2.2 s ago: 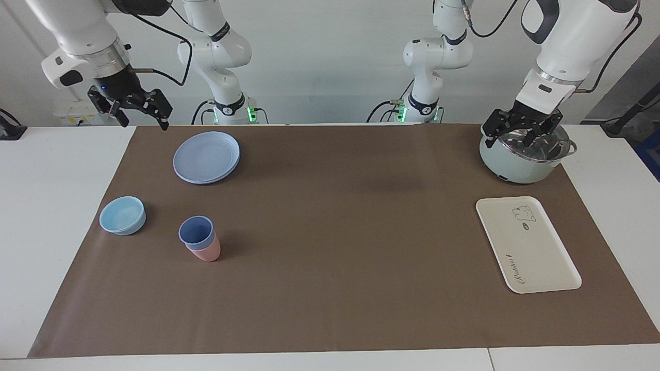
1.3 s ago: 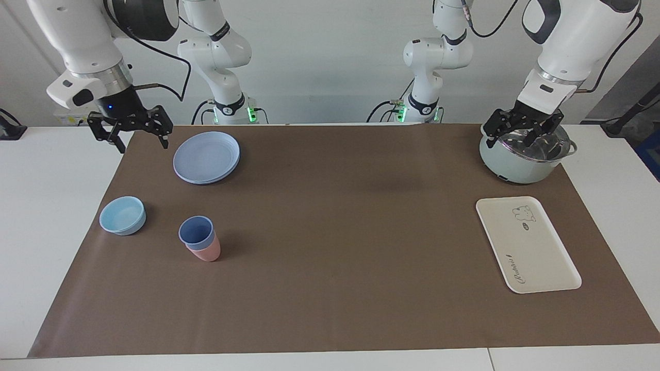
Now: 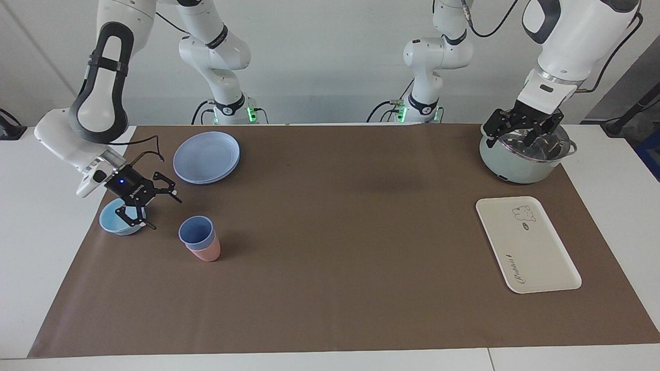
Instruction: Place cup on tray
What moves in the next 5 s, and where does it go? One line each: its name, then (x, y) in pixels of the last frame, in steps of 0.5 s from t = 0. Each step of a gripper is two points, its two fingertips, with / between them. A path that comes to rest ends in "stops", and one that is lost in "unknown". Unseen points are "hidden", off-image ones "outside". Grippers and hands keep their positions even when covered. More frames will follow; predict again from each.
blue cup: (199, 236) (199, 236) (199, 236) (199, 236) (199, 236) (200, 237) (201, 237) (203, 238) (203, 240) (207, 231) (241, 211)
pink cup: (202, 243) (202, 243) (202, 243) (202, 243) (203, 244) (203, 244) (204, 244) (206, 245) (207, 246) (208, 234) (238, 211)
robot's left gripper: (491, 145)/(526, 143) (491, 145)/(526, 143) (490, 145)/(525, 143) (483, 146)/(517, 147) (478, 148)/(509, 151) (458, 149)/(489, 154) (451, 156)/(481, 162) (440, 166)/(468, 171) (436, 170)/(464, 174) (407, 178)/(432, 180) (343, 196)/(364, 197)
robot's right gripper: (157, 228)/(181, 204) (172, 239)/(194, 215) (184, 245)/(206, 221) (187, 248)/(210, 225) (187, 251)/(211, 228) (191, 255)/(215, 231) (194, 256)/(218, 232) (196, 256)/(217, 236) (200, 259)/(221, 240) (192, 248)/(216, 228) (228, 224)/(252, 205)

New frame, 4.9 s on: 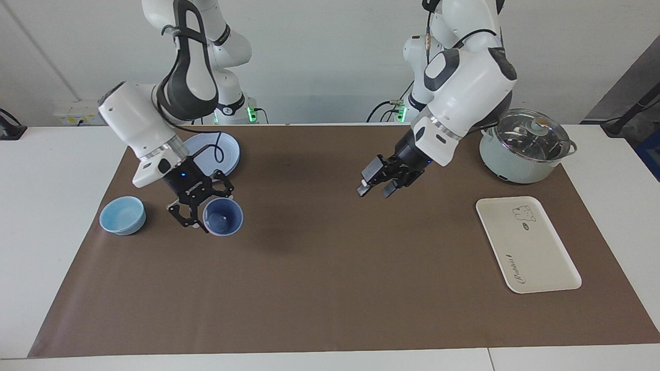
blue cup: (223, 216) (288, 198) (292, 195) (298, 195) (312, 197) (437, 203) (550, 216) (551, 225) (547, 232) stops
pink cup: (222, 216) (279, 199) (280, 196) (280, 196) (280, 196) (268, 202) (226, 230) (204, 248) (197, 252) (201, 250) (202, 247)
robot's left gripper: (361, 193)/(383, 194) (315, 206)/(334, 207) (301, 200)/(320, 201) (302, 195)/(305, 195) (325, 196)/(327, 196) (448, 199)/(450, 198) (565, 211)/(566, 211) (564, 221)/(565, 220) (560, 228)/(562, 228) (557, 230)/(559, 229) (549, 226)/(568, 222)
robot's right gripper: (211, 231)/(235, 211) (267, 210)/(289, 193) (271, 207)/(292, 190) (270, 207)/(291, 189) (272, 206)/(293, 189) (256, 212)/(280, 195) (214, 243)/(239, 223) (196, 260)/(220, 240) (190, 264)/(212, 244) (195, 262)/(216, 242) (193, 261)/(218, 238)

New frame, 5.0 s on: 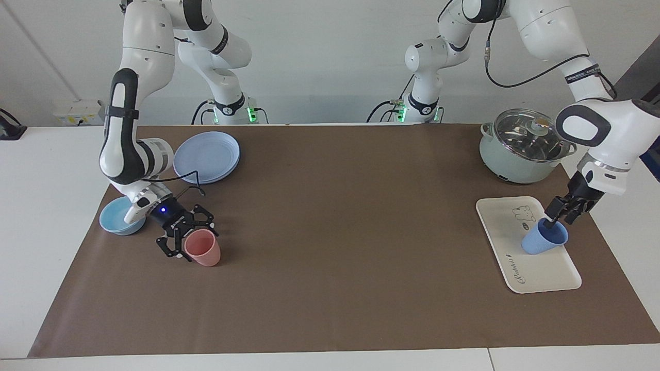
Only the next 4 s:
robot's left gripper: (549, 226)/(568, 222) (527, 206)/(555, 204) (518, 183)/(549, 181) (511, 164)/(543, 163) (510, 141)/(546, 140) (497, 136)/(533, 136) (496, 140)/(532, 140) (493, 139)/(528, 139) (490, 138)/(525, 138)
robot's right gripper: (193, 261)/(218, 238) (190, 255)/(216, 232) (186, 241)/(215, 218) (161, 223)/(195, 203) (139, 189)/(177, 181) (125, 133)/(162, 135) (126, 132)/(164, 134) (134, 132)/(171, 133) (134, 132)/(171, 133)

